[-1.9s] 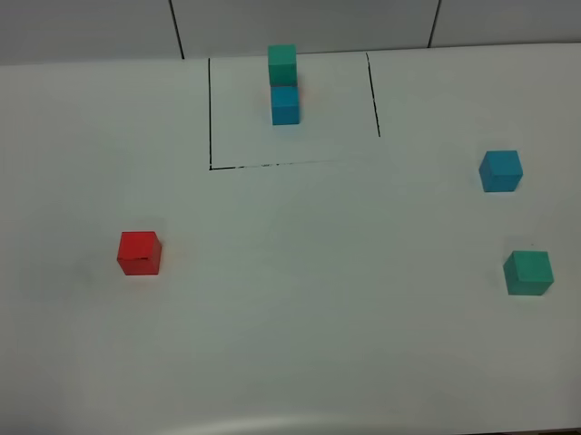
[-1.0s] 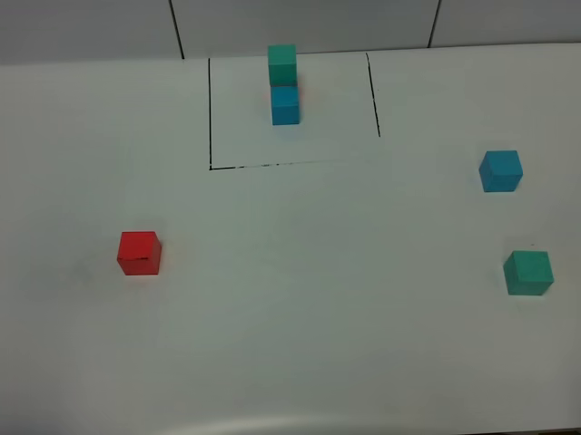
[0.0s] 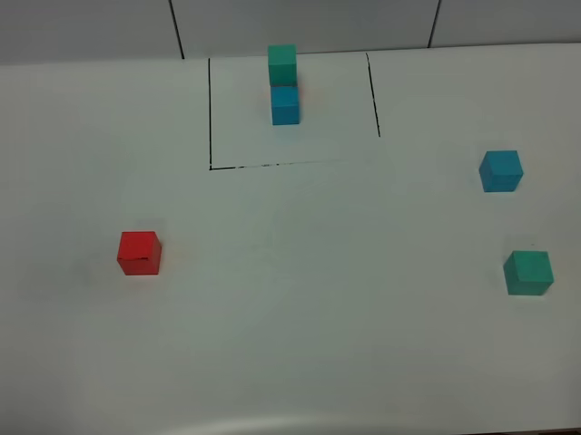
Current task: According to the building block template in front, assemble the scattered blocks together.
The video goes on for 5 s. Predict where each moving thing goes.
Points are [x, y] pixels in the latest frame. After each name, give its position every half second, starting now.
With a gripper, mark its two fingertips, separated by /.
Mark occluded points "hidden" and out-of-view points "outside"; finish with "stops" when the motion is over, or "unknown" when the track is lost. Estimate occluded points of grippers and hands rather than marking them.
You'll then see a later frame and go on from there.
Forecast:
red block: [140, 253] [140, 253] [140, 253] [140, 253] [140, 253] [140, 253] [140, 249] [142, 238] [227, 206] [293, 193] [307, 209]
left gripper: outside outside outside [101, 232]/[29, 235] [126, 243]/[55, 245] [151, 255]/[80, 255] [163, 256]/[103, 253] [156, 243]/[121, 232] [233, 221]/[218, 199] [293, 215]/[290, 184] [308, 233]/[305, 202]

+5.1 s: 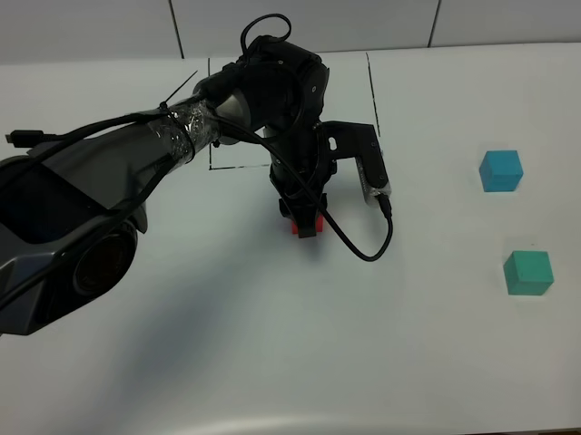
left gripper: [308, 236]/[305, 204] [306, 241]/[302, 188] [313, 199]/[307, 152] [208, 96]/[156, 56] [85, 88]/[18, 63] [41, 128]/[1, 116] [9, 234]/[0, 233] outside outside outside outside

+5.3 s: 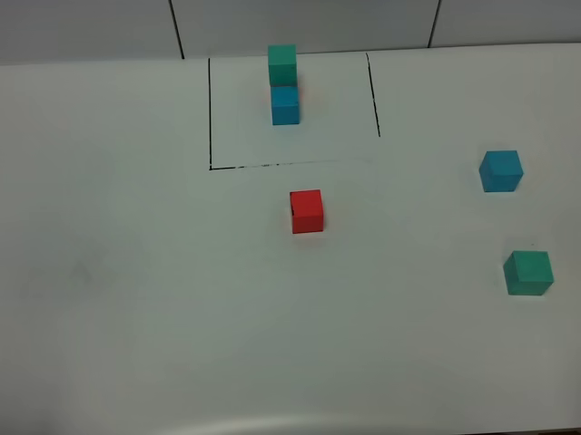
blue block: [501, 171] [501, 171] [501, 171] [501, 171] [501, 171] [501, 171] [501, 171] [473, 176] [409, 188] [368, 205] [353, 210]
right gripper: outside outside outside outside [530, 201]/[576, 197] [476, 162]/[557, 150] [470, 172]/[539, 162] [456, 186]/[503, 187] [406, 185]/[421, 206] [371, 195]/[375, 224] [356, 200]/[361, 230]

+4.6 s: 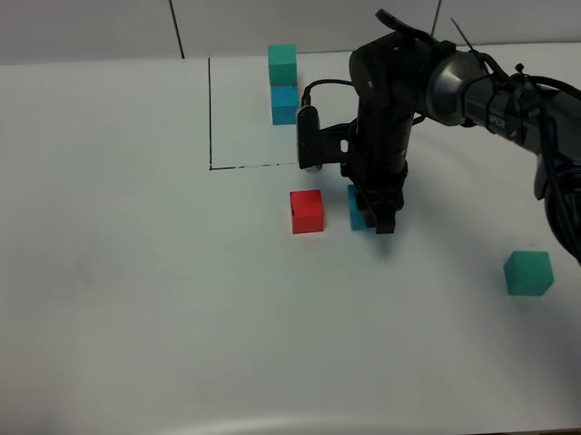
blue block: [365, 208] [352, 210] [337, 209] stops
green block: [528, 273] [528, 273] [528, 273] [528, 273] [528, 273] [528, 273] [515, 264] [461, 228] [407, 192] [358, 168] [325, 190]
right gripper: [368, 197]/[372, 226] [355, 201]/[359, 231] [340, 201]/[345, 230] [342, 193]/[348, 237] [363, 196]/[378, 245] [447, 233]/[493, 254] [498, 251]/[563, 255] [449, 216]/[491, 228] [400, 180]/[419, 202] [355, 156]/[356, 185] [326, 179]/[327, 208]

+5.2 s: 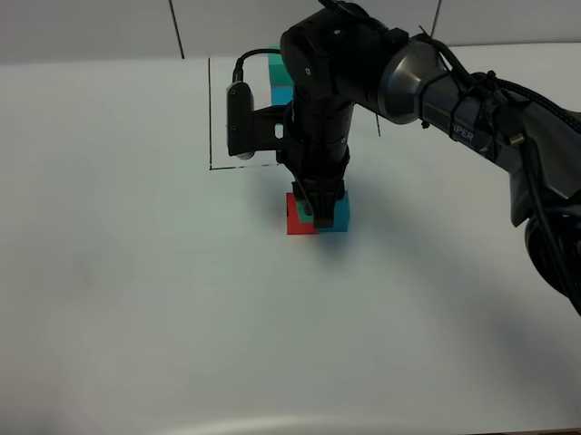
green block: [312, 199] [303, 195] stops
right gripper: [314, 188]/[315, 217] [305, 183]/[306, 213] [301, 185]/[302, 215] [300, 186]/[301, 216] [306, 184]/[307, 215] [339, 176]/[340, 214] [372, 167]/[373, 212] [408, 192]/[407, 239] [427, 215]/[424, 262] [396, 193]/[395, 243] [345, 173]/[346, 226]

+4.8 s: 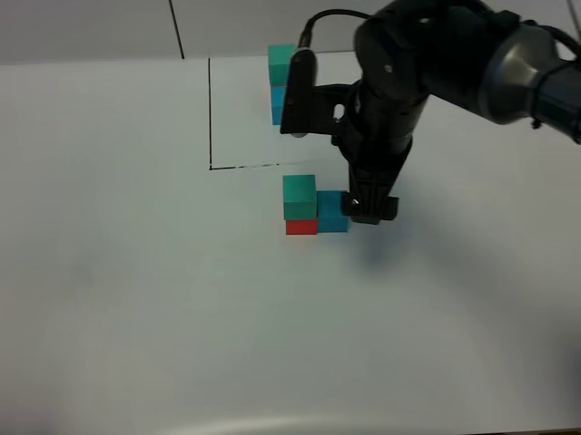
red block: [301, 213] [301, 213] hidden hidden hidden [305, 211] [309, 205] [313, 204] [313, 208] [312, 213] [311, 216]
blue block: [333, 211] [333, 211] [333, 211] [333, 211] [335, 214] [329, 221] [316, 227] [314, 226] [314, 231] [315, 237] [315, 241]
green block: [300, 197] [300, 197] hidden hidden hidden hidden [310, 184] [313, 183] [312, 188] [310, 193] [310, 196]
right gripper: [363, 170]/[365, 223] [318, 178]/[319, 231] [312, 184]/[312, 240] [306, 191]/[305, 249] [305, 198]/[300, 244] [315, 202]/[294, 227] [329, 203]/[292, 211] [332, 208]/[295, 208] [338, 197]/[283, 200] [345, 185]/[271, 193] [349, 178]/[264, 188]

